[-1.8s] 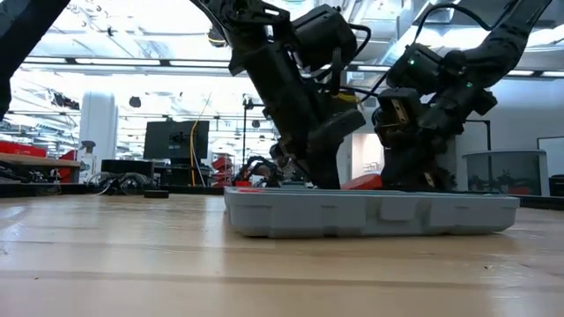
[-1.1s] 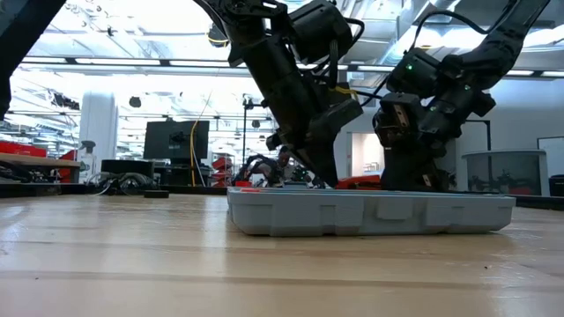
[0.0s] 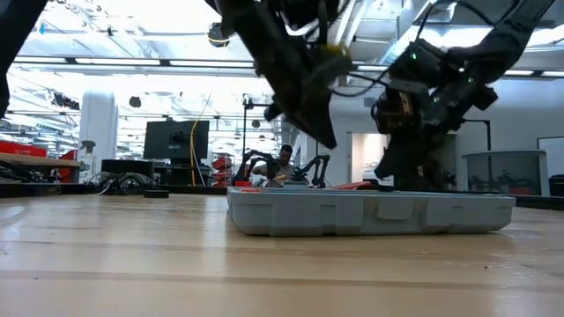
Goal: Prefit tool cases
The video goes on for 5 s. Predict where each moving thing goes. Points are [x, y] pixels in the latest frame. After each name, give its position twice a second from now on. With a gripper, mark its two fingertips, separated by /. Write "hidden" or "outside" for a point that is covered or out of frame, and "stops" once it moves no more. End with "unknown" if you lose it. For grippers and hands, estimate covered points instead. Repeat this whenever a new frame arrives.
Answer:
gray plastic tool case: [371, 210] [371, 210] [361, 215] [373, 213] [373, 213] [373, 213] [373, 213] [344, 211] [333, 210] stops
left gripper: [330, 149]/[336, 146] [266, 158]/[272, 156] [251, 164]/[258, 160] [242, 156]/[248, 153] [204, 150]/[211, 146] [198, 152]/[205, 147] [191, 188]/[198, 185] [210, 198]/[218, 194] [209, 194]/[218, 190] [217, 169]/[222, 166] [230, 156]/[235, 151]
right gripper: [374, 173]/[380, 179] [355, 166]/[361, 171] [357, 183]/[365, 187] [317, 98]/[321, 103] [296, 110]/[298, 118] [301, 87]/[303, 92] [379, 164]/[385, 168] [395, 191]/[403, 194] [394, 194]/[403, 197] [370, 138]/[374, 143] [339, 51]/[341, 57]

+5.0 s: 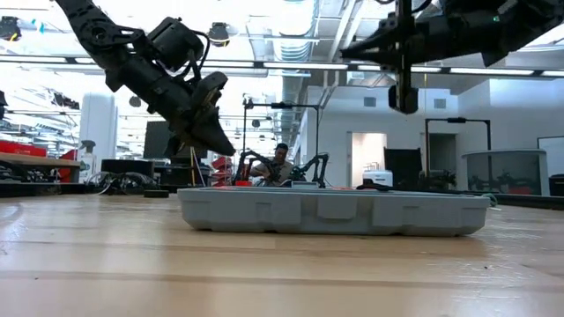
left gripper: [230, 156]/[235, 151] [234, 146]/[240, 140] [235, 144]/[240, 138] [235, 144]/[240, 138] [234, 144]/[239, 139] [234, 145]/[239, 139] [234, 145]/[239, 140] [234, 145]/[239, 140] [232, 140]/[237, 134] [230, 140]/[235, 135] [228, 143]/[233, 137]
right gripper: [339, 51]/[341, 57] [335, 43]/[336, 50] [336, 40]/[337, 47] [338, 39]/[340, 44] [334, 46]/[336, 50] [326, 57]/[328, 62] [318, 69]/[320, 74] [318, 55]/[319, 61] [313, 83]/[315, 88] [303, 72]/[304, 78] [291, 49]/[290, 57]

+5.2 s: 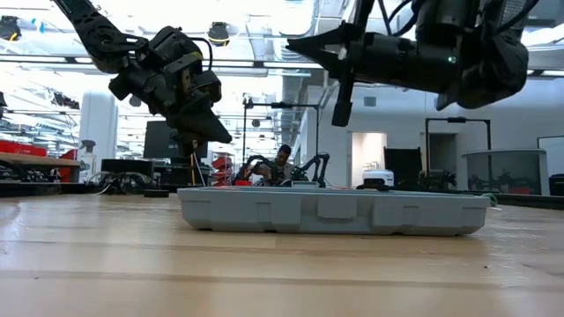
left gripper: [227, 144]/[233, 138] [225, 145]/[230, 140] [218, 149]/[223, 144] [193, 155]/[198, 152] [168, 162]/[174, 159] [160, 172]/[167, 170] [163, 183]/[171, 182] [159, 188]/[168, 186] [159, 191]/[166, 189] [155, 195]/[163, 193] [151, 192]/[160, 191]
right gripper: [286, 40]/[285, 48] [289, 56]/[288, 63] [296, 87]/[298, 93] [319, 102]/[322, 109] [342, 117]/[346, 124] [352, 122]/[355, 130] [352, 120]/[356, 129] [353, 118]/[357, 129] stops

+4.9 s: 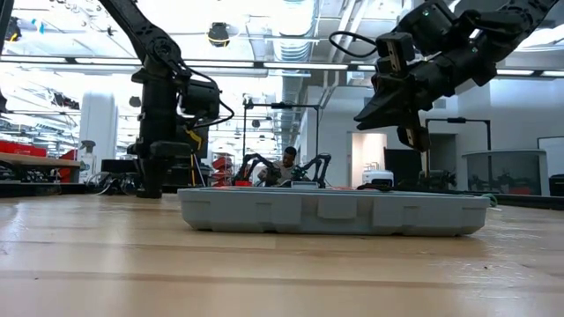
small flat black roll: [149, 194] [182, 170] [247, 142] [253, 177] [251, 184] [252, 187] hidden hidden hidden hidden hidden
left gripper: [147, 196]/[156, 195] [181, 171]/[190, 168] [256, 142]/[264, 136] [259, 180]/[268, 176] [255, 188]/[264, 185] [256, 190]/[264, 188] [252, 192]/[260, 189] [243, 194]/[251, 192] [246, 183]/[254, 179] [281, 125]/[286, 118] [280, 101]/[284, 95]
right gripper: [353, 119]/[357, 129] [354, 104]/[356, 112] [354, 102]/[356, 109] [354, 103]/[356, 110] [354, 103]/[356, 110] [354, 103]/[356, 110] [354, 103]/[356, 110] [354, 103]/[355, 110] [353, 103]/[355, 110] [352, 100]/[354, 107] [343, 88]/[345, 94]

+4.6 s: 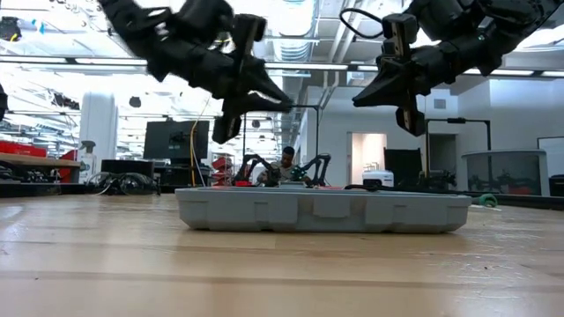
left gripper: [289, 112]/[293, 103] [278, 99]/[282, 93] [266, 85]/[270, 84] [300, 85]/[303, 83] [300, 92]/[302, 87] [261, 33]/[268, 28] [263, 44]/[270, 40] [256, 94]/[261, 89] [219, 156]/[226, 152] [195, 188]/[202, 184] [176, 198]/[186, 194]
right gripper: [352, 100]/[354, 106] [341, 85]/[343, 91] [330, 71]/[332, 77] [330, 73]/[332, 79] [345, 105]/[347, 112] [345, 108]/[348, 115] [345, 109]/[349, 116] [348, 127]/[352, 133] [341, 164]/[346, 170] [341, 177]/[348, 182] [379, 161]/[387, 169]

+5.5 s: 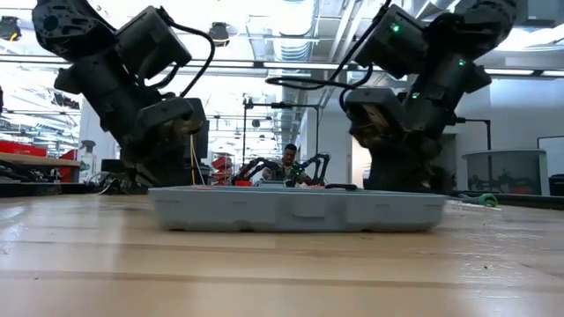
gray plastic tool case: [297, 209] [276, 207] [275, 207] [275, 207] [275, 207] [275, 207] [275, 207] [275, 207] [278, 207] [278, 208] [271, 211]
red-handled tool: hidden hidden hidden hidden hidden hidden hidden hidden hidden [273, 184] [259, 186]
left gripper: [182, 198]/[194, 194] [179, 194]/[191, 191] [194, 183]/[202, 178] [205, 174]/[211, 169] [205, 174]/[211, 169] [210, 173]/[216, 168] [224, 180]/[233, 176] [230, 195]/[243, 192] [210, 191]/[228, 189] [179, 184]/[202, 183] [169, 179]/[192, 178]
right gripper: [363, 187]/[371, 193] [360, 185]/[368, 191] [316, 131]/[321, 136] [275, 74]/[276, 80] [264, 58]/[264, 64] [301, 93]/[305, 98] [383, 120]/[390, 130] [411, 137]/[422, 149] [361, 180]/[374, 192] [338, 199]/[352, 212] [382, 198]/[395, 208]

